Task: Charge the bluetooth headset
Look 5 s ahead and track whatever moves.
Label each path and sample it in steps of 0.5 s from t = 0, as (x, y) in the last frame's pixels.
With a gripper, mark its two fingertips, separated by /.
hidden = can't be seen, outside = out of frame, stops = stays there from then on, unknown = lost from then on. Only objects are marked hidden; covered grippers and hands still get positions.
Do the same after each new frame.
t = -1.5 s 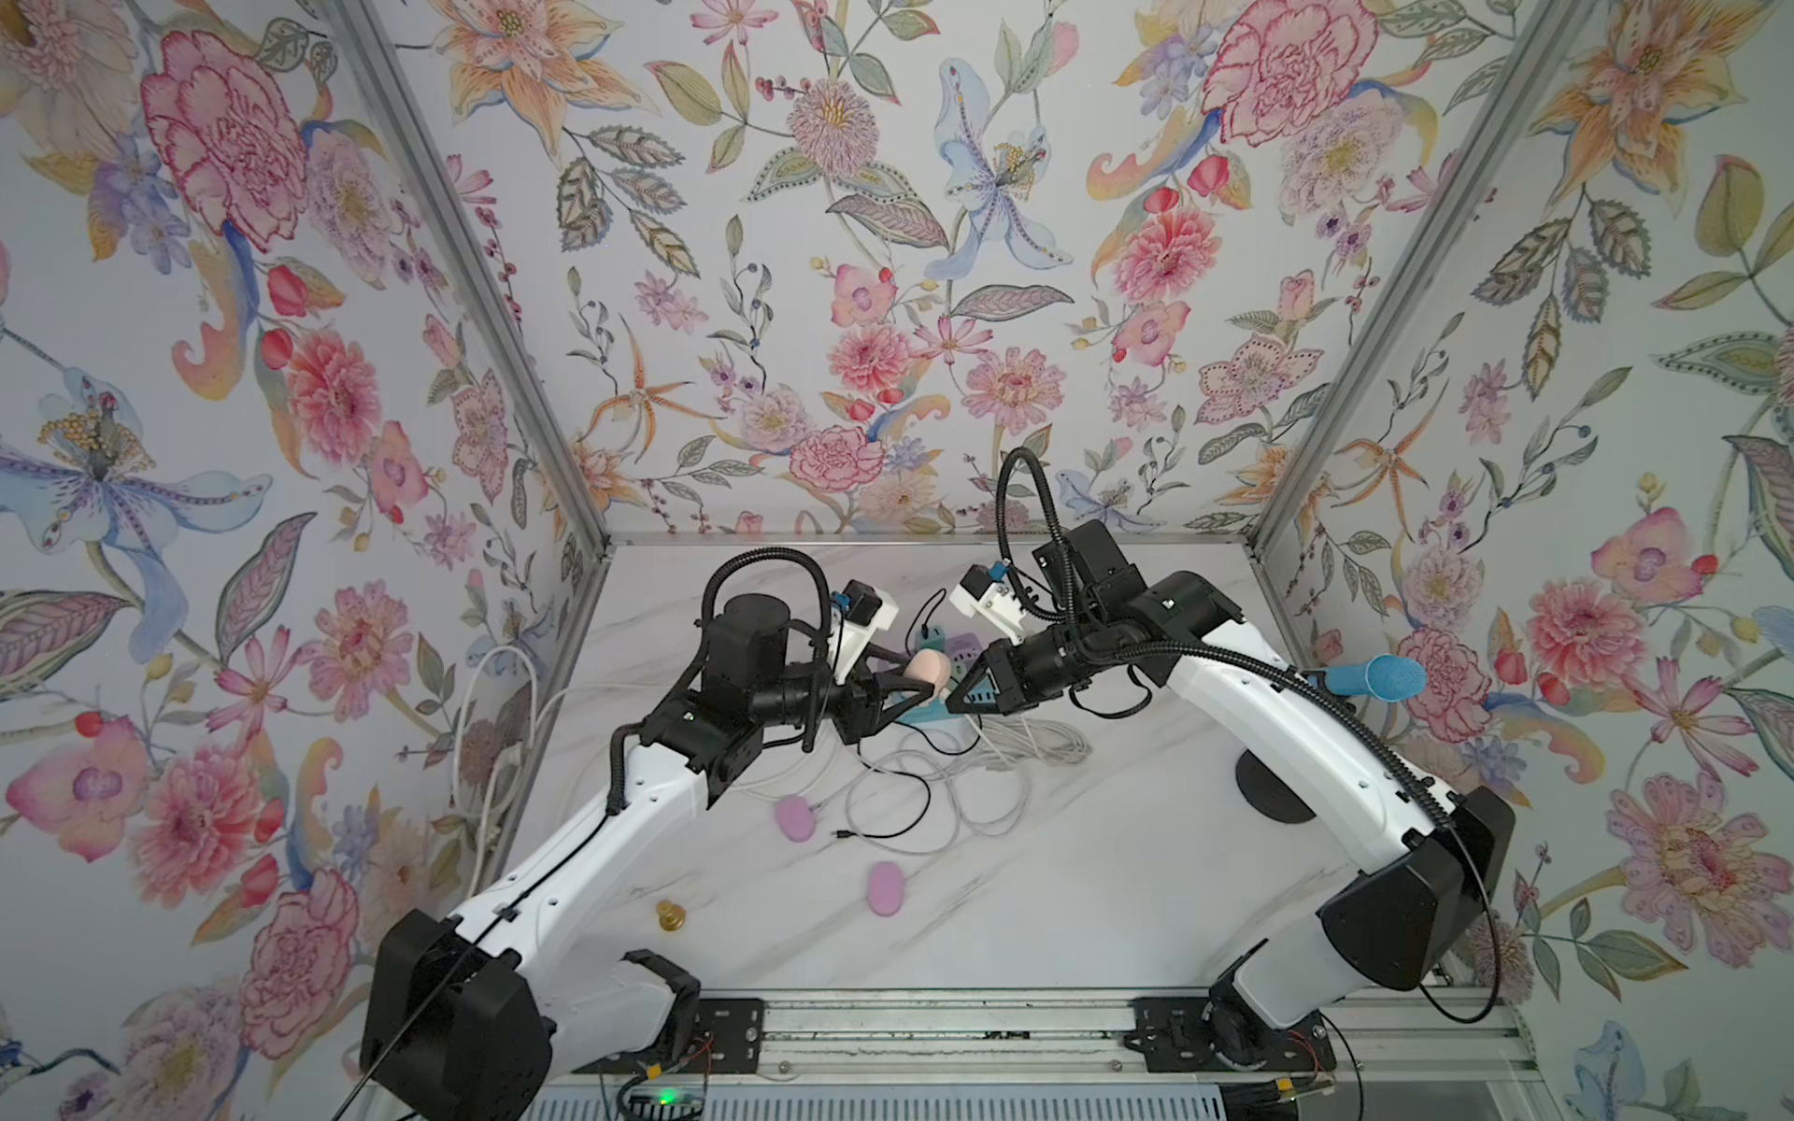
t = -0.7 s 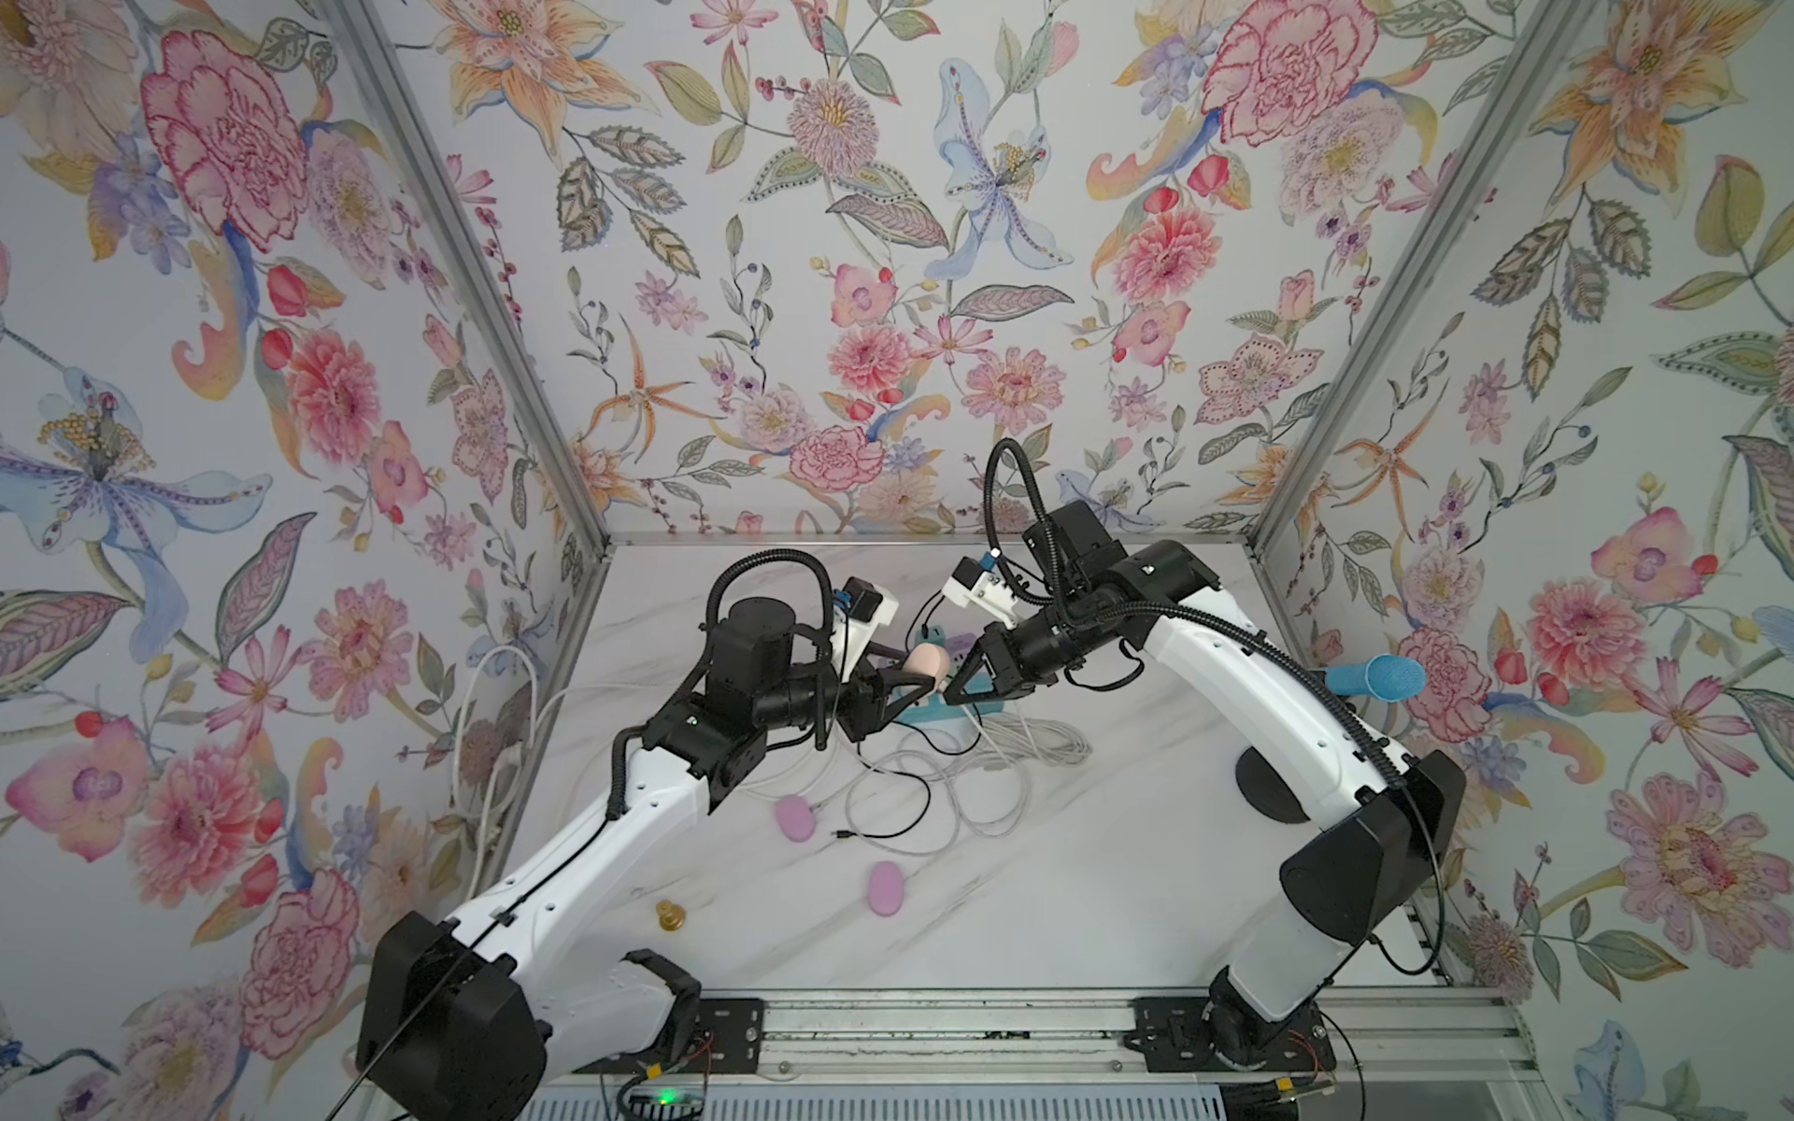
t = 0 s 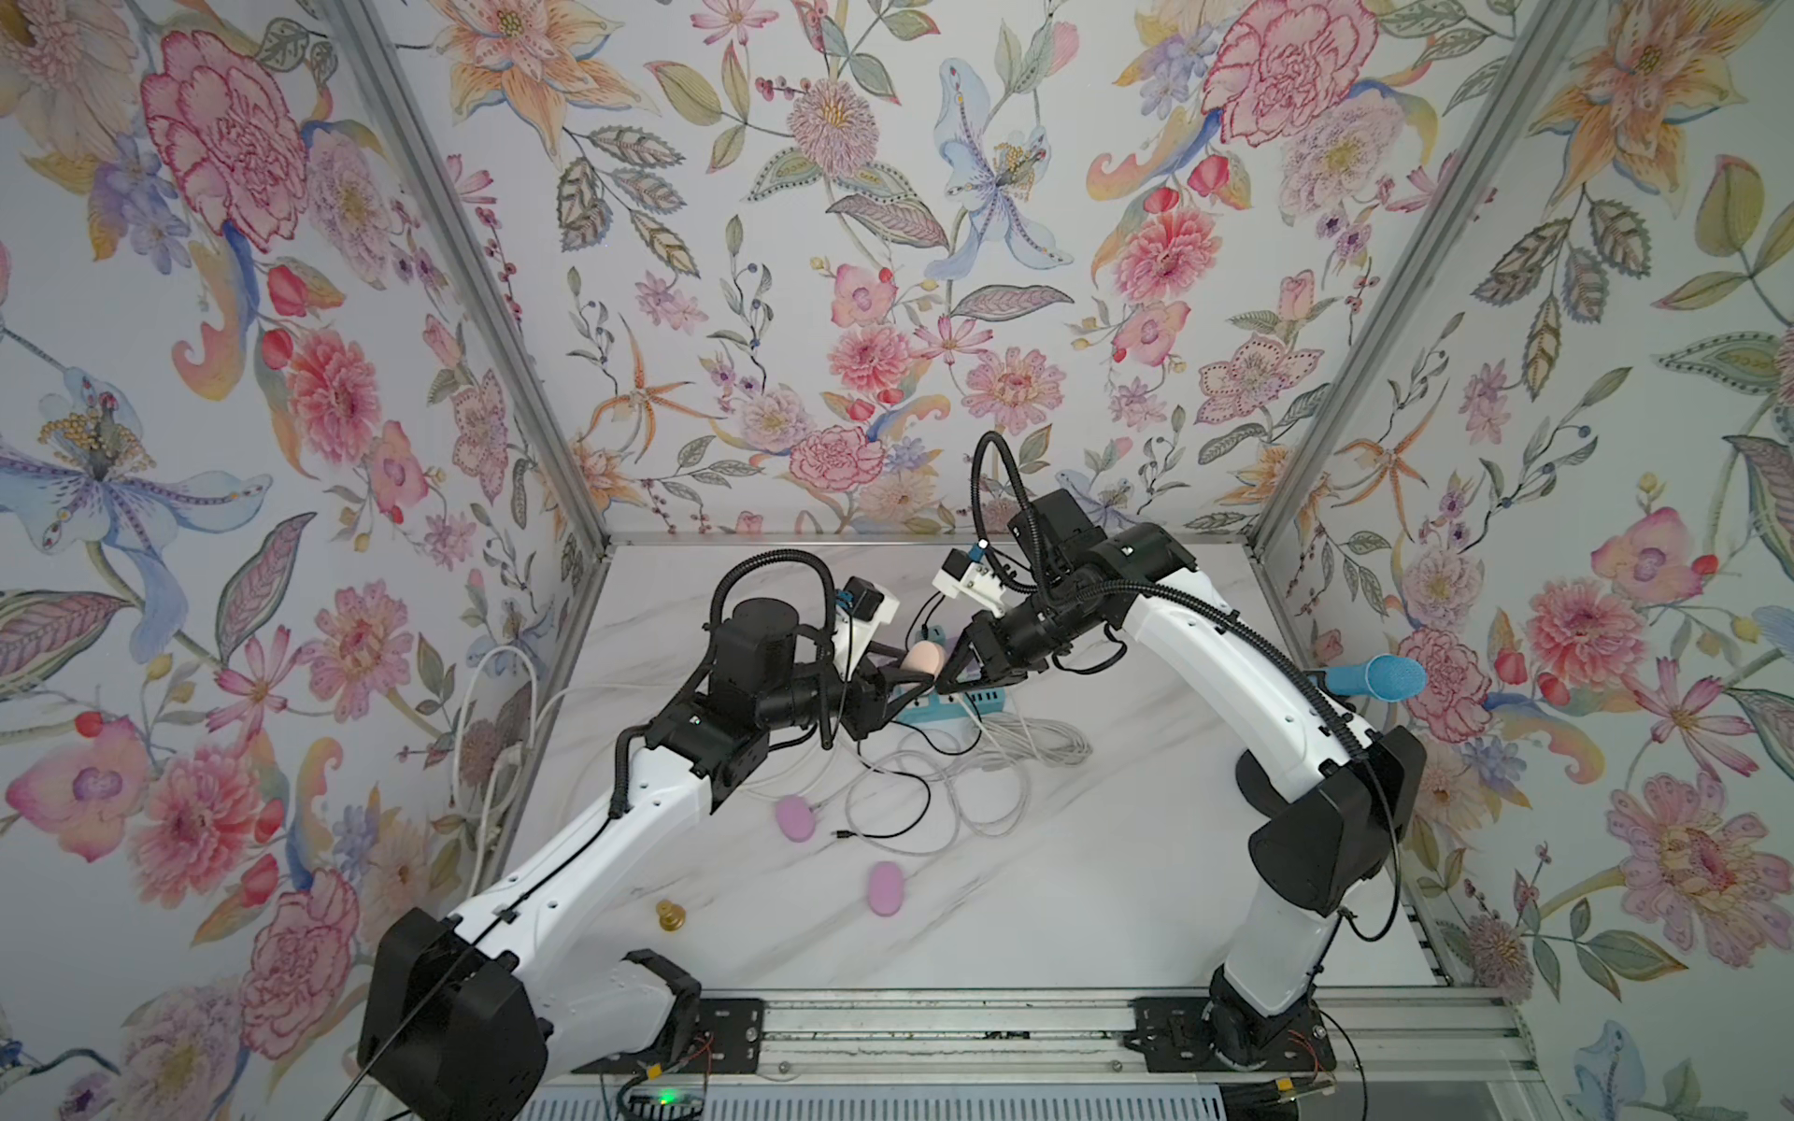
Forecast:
peach earbud case: (922, 661) (881, 719) (840, 777) (828, 778) (838, 742) (843, 731) (840, 722) (836, 717) (799, 785) hidden hidden
robot's left gripper: (919, 665)/(937, 685) (918, 697)/(936, 715) (835, 778)/(859, 783) (810, 806)/(836, 804) (829, 748)/(853, 751) (831, 736)/(856, 740) (830, 729)/(855, 733) (828, 722)/(851, 726) (778, 804)/(805, 799) (753, 872)/(782, 862) (749, 886)/(797, 875)
robot's right gripper: (936, 685)/(943, 685) (959, 658)/(979, 650) (960, 670)/(981, 660) (915, 728)/(936, 713) (873, 761)/(892, 747) (870, 745)/(883, 737) (873, 742)/(876, 740) (855, 731)/(864, 728) (902, 706)/(917, 699) (901, 744)/(916, 734) (879, 779)/(892, 766)

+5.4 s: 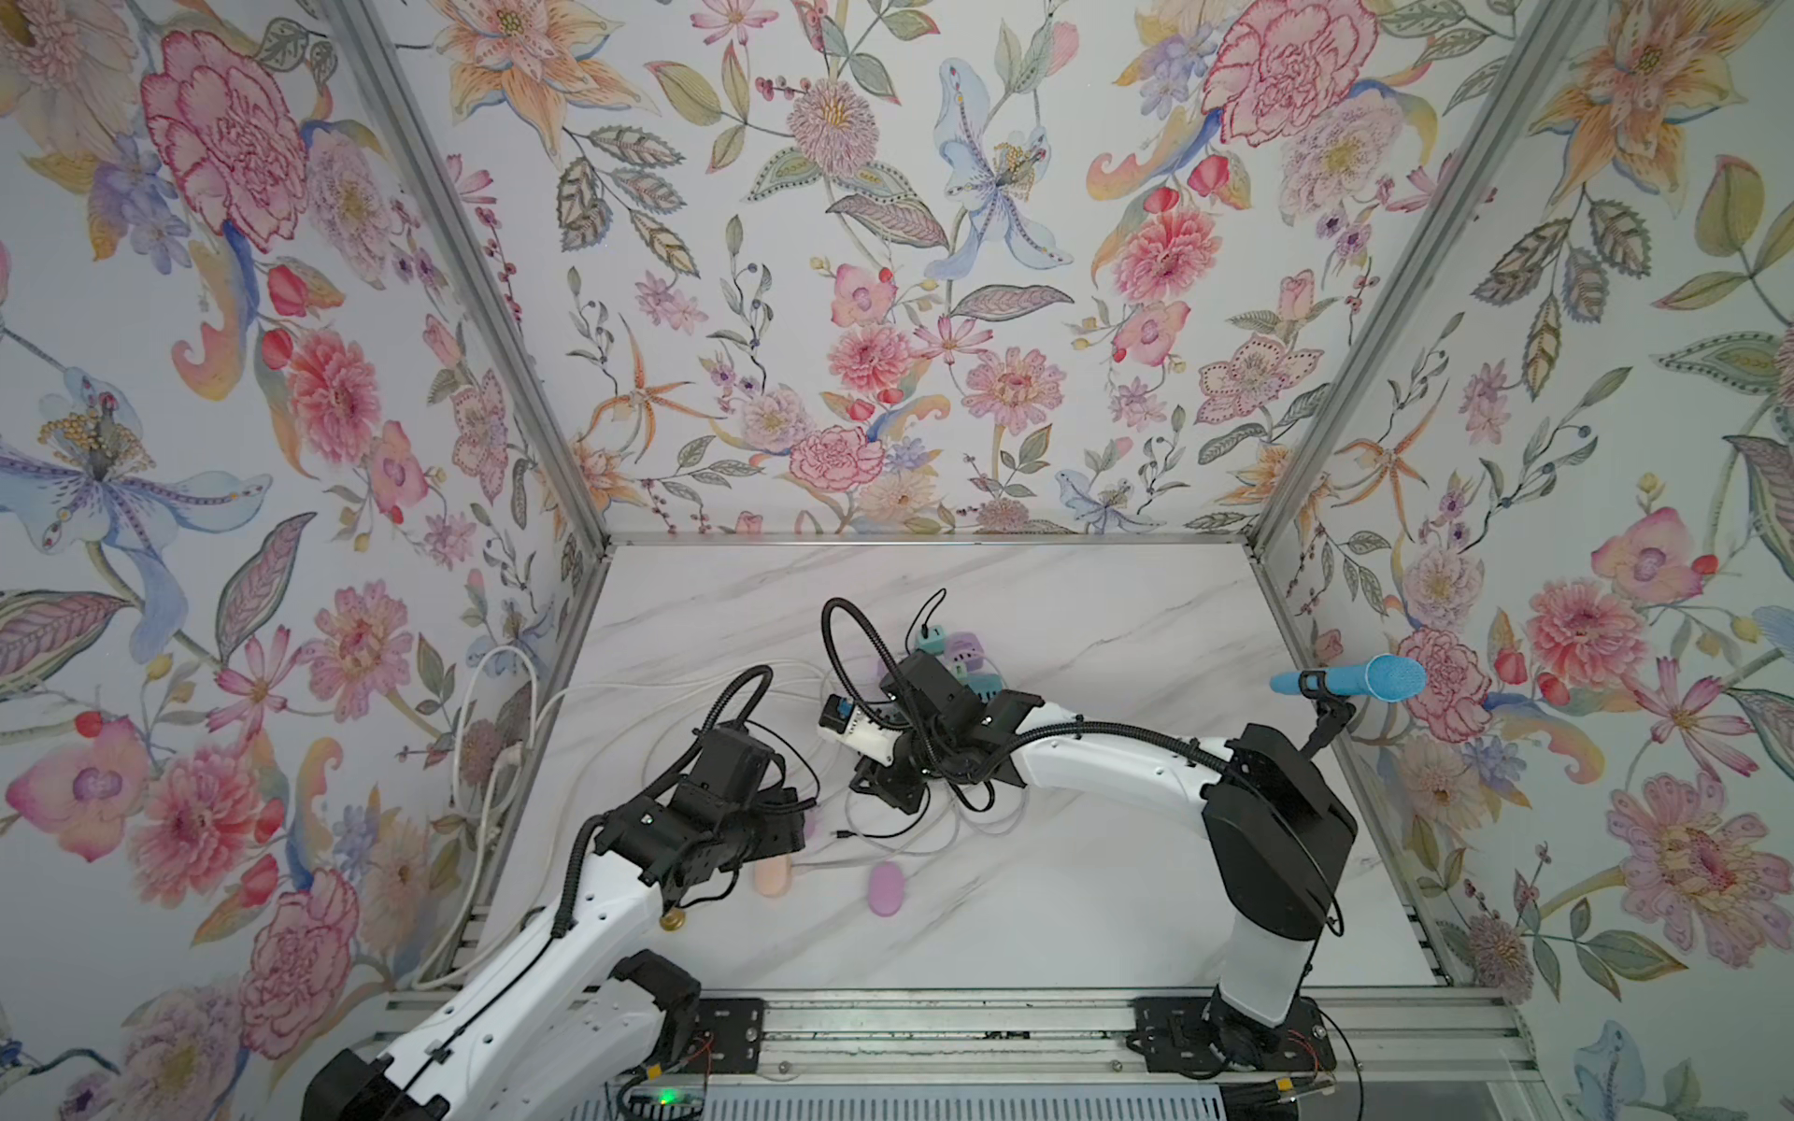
robot's left gripper: (749, 829)/(803, 818) (718, 826)/(775, 807) (714, 828)/(771, 809) (710, 827)/(769, 809) (713, 827)/(771, 809) (753, 776)/(807, 767) (803, 683)/(852, 690) (887, 671)/(914, 684) (900, 670)/(901, 671) (900, 668)/(902, 668) (860, 687)/(899, 703)
robot's right gripper: (852, 789)/(857, 777) (832, 839)/(834, 823) (840, 840)/(843, 822) (836, 842)/(839, 823) (848, 820)/(848, 820) (860, 771)/(860, 770) (880, 668)/(880, 667) (874, 635)/(874, 635) (879, 636)/(882, 635) (881, 643)/(883, 642) (903, 656)/(903, 656)

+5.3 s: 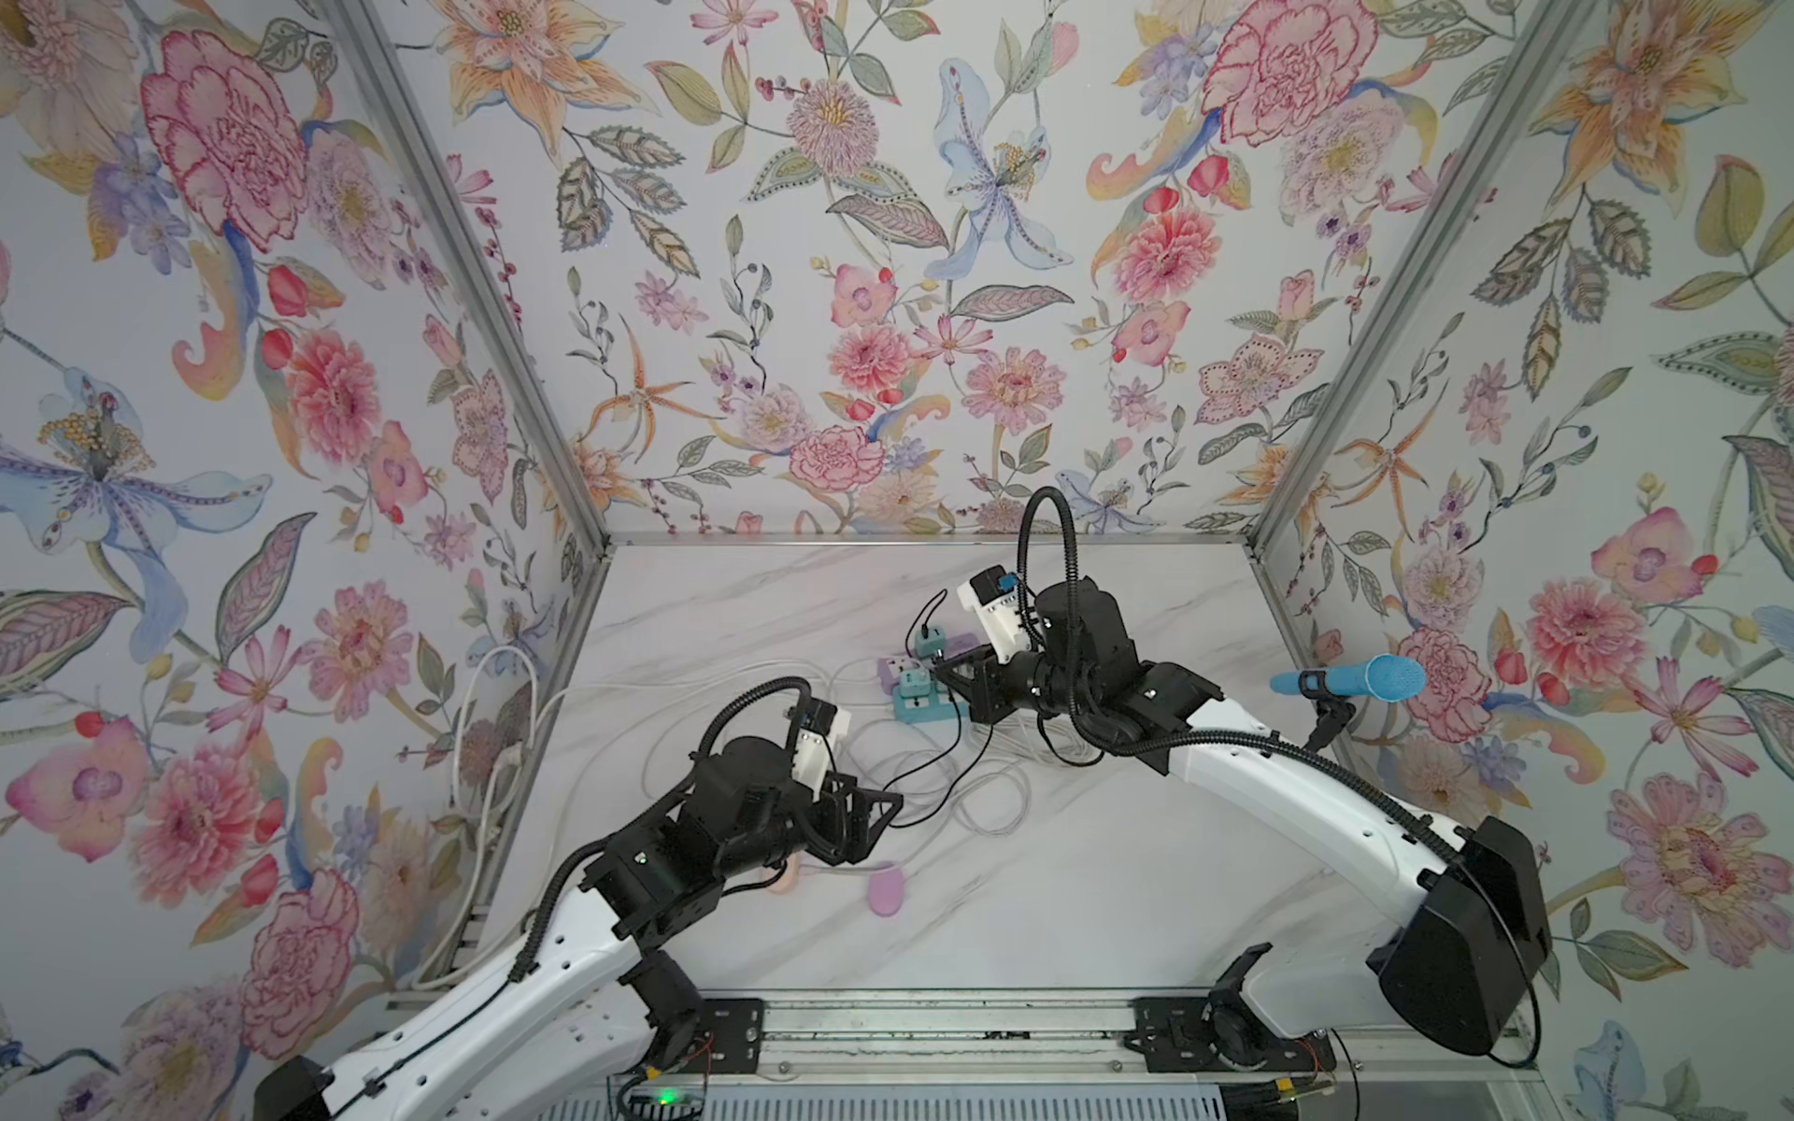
pink earbud case: (886, 888) (886, 888) hidden hidden hidden hidden (887, 703) (880, 647) stops
robot's left gripper: (858, 783)/(902, 802) (857, 873)/(914, 900) (863, 893)/(914, 911) (869, 885)/(911, 900) (882, 875)/(911, 887) (913, 844)/(941, 856) (866, 684)/(892, 693) (867, 632)/(890, 648) stops
robot's right gripper: (937, 672)/(937, 671) (958, 687)/(959, 687) (979, 690)/(980, 689) (985, 692)/(986, 691) (988, 697)/(989, 696) (995, 692)/(996, 691) (966, 667)/(967, 666) (916, 693)/(917, 692) stops

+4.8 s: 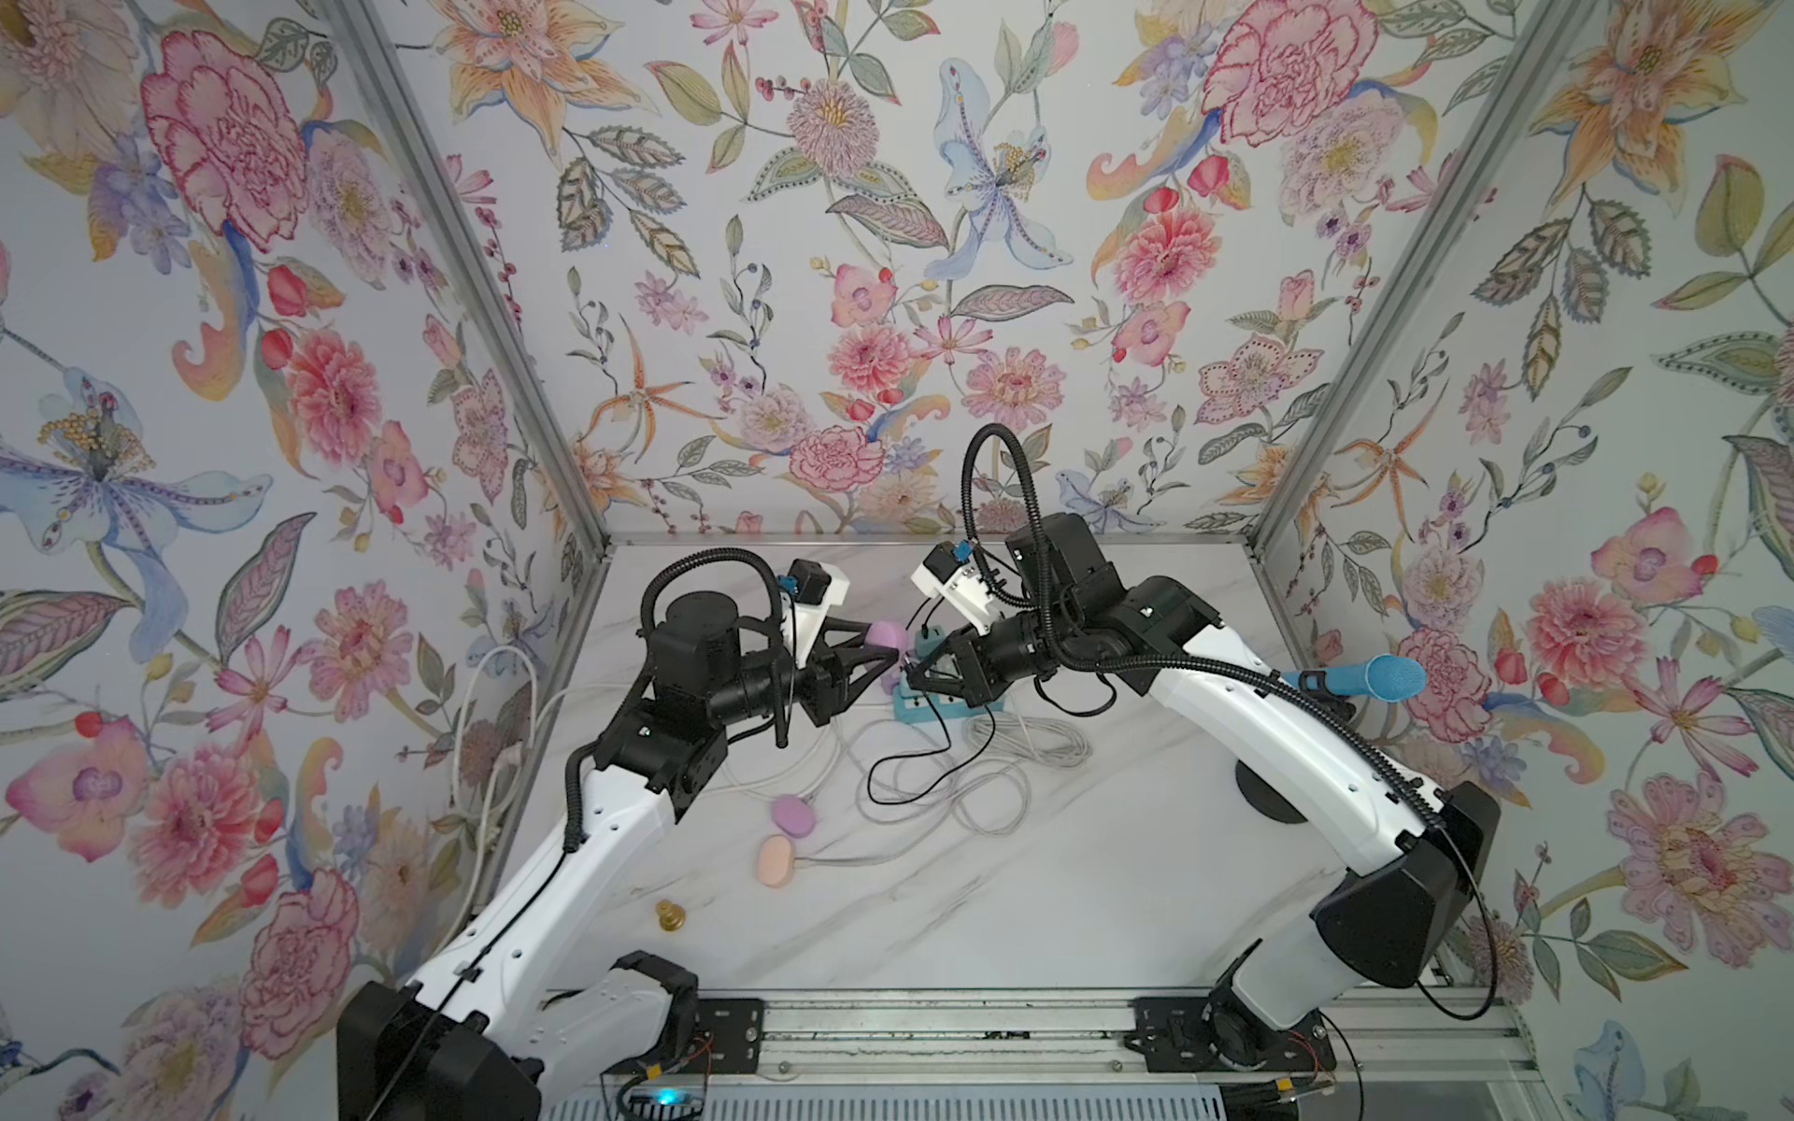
pink earbud case: (886, 642) (880, 647) (883, 664) (892, 680) (903, 675) (905, 667) (911, 666) (918, 659) (914, 643) stops
robot's left gripper: (876, 632)/(895, 654) (873, 639)/(892, 662) (881, 654)/(898, 684) (887, 669)/(901, 703) (908, 670)/(921, 705) (904, 645)/(920, 679) (912, 646)/(930, 678) (909, 650)/(932, 673) (904, 635)/(928, 655) stops
robot's right gripper: (909, 683)/(910, 682) (904, 686)/(904, 686) (902, 707)/(903, 707) (907, 721)/(907, 721) (922, 717)/(922, 717) (918, 687)/(919, 687) (934, 678)/(943, 671) (966, 679)/(986, 663) (937, 655)/(952, 645) stops

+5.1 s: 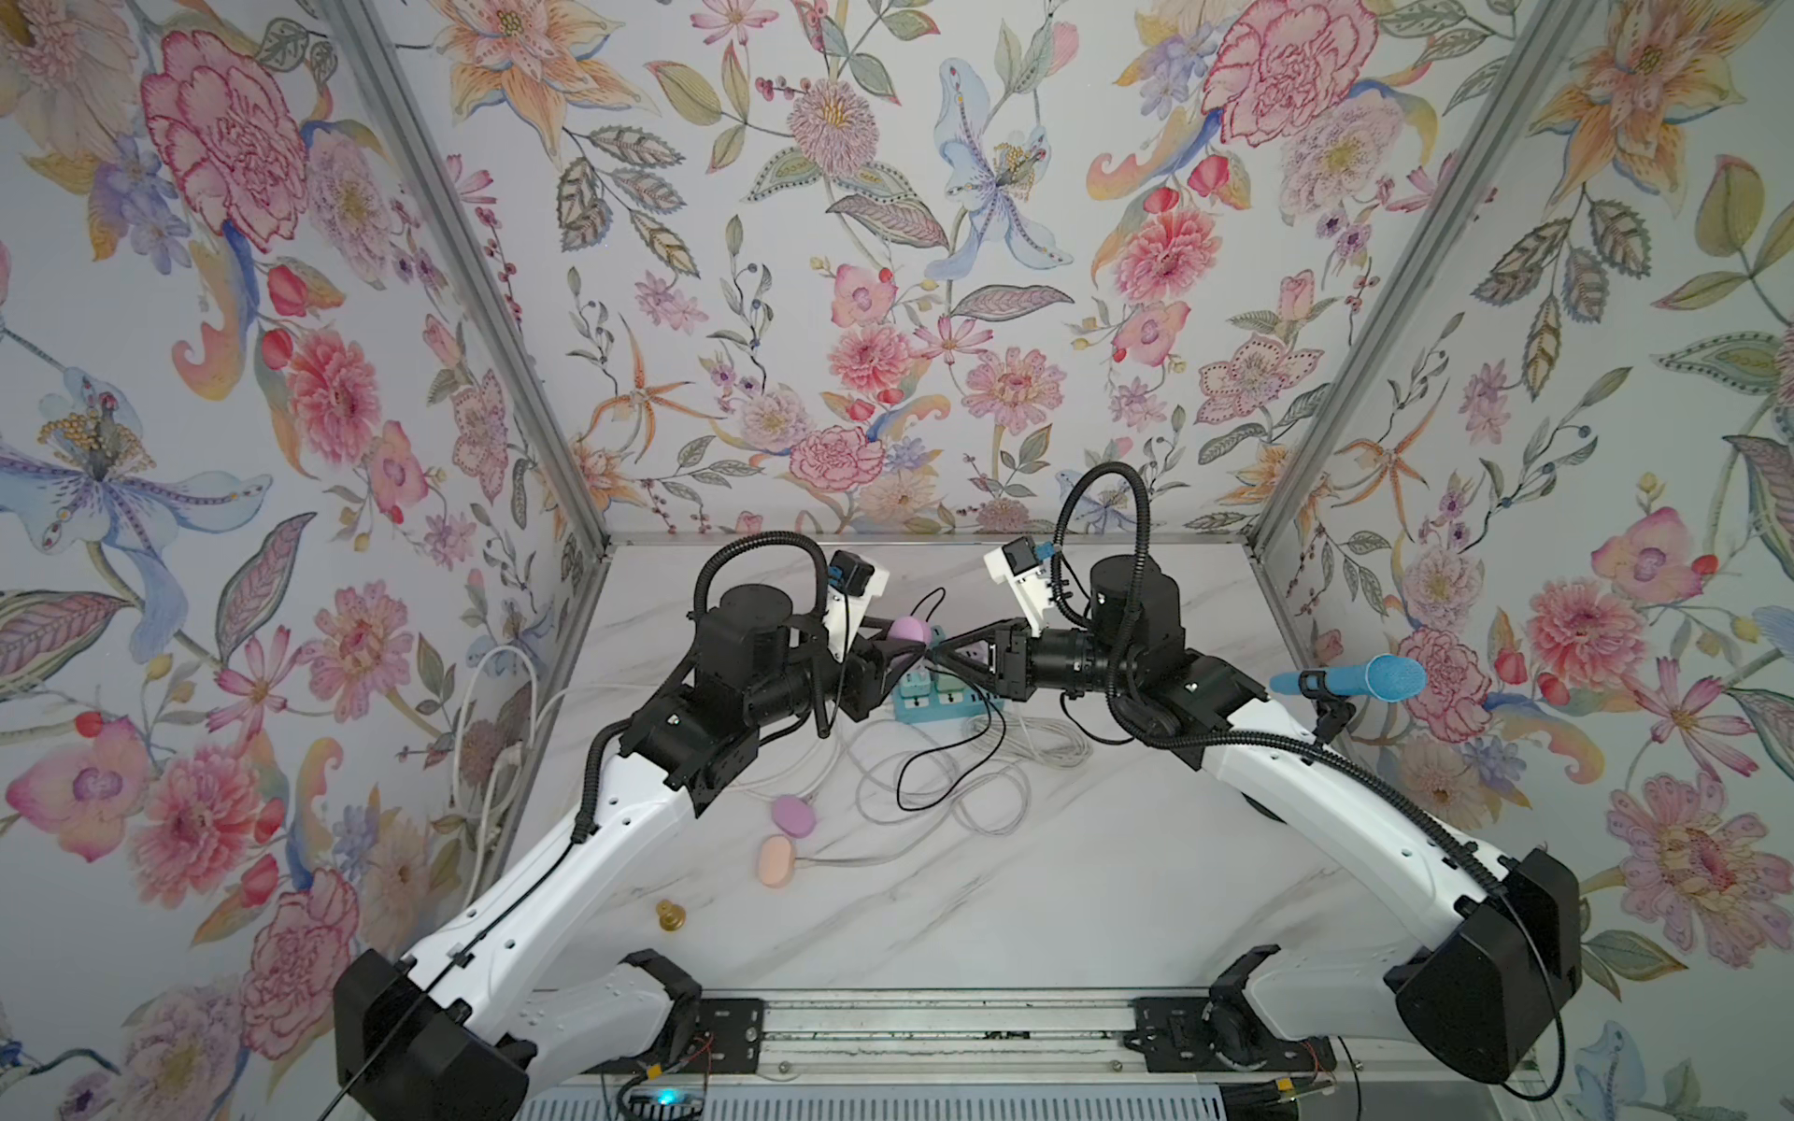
pink earbud case: (905, 636) (905, 636) (888, 669) (873, 770) (857, 870) (851, 900) stops
black charging cable: (950, 715) (947, 715) (943, 720) (946, 736) (947, 758) (947, 776) stops
robot's left gripper: (897, 627)/(921, 647) (895, 627)/(920, 646) (890, 646)/(913, 663) (855, 771)/(880, 780) (845, 882)/(870, 889) (845, 887)/(878, 895) (859, 774)/(924, 796) (823, 617)/(892, 637) (651, 643)/(725, 642) (651, 685)/(723, 687) (638, 687)/(714, 682)
robot's right gripper: (934, 653)/(939, 650) (932, 663)/(932, 663) (922, 656)/(932, 652) (1023, 641)/(1041, 635) (1005, 680)/(1023, 676) (1002, 697)/(1021, 693) (1042, 663)/(1089, 667) (1106, 648)/(1175, 649) (1134, 709)/(1203, 710) (1147, 717)/(1217, 721) (1147, 692)/(1216, 695)

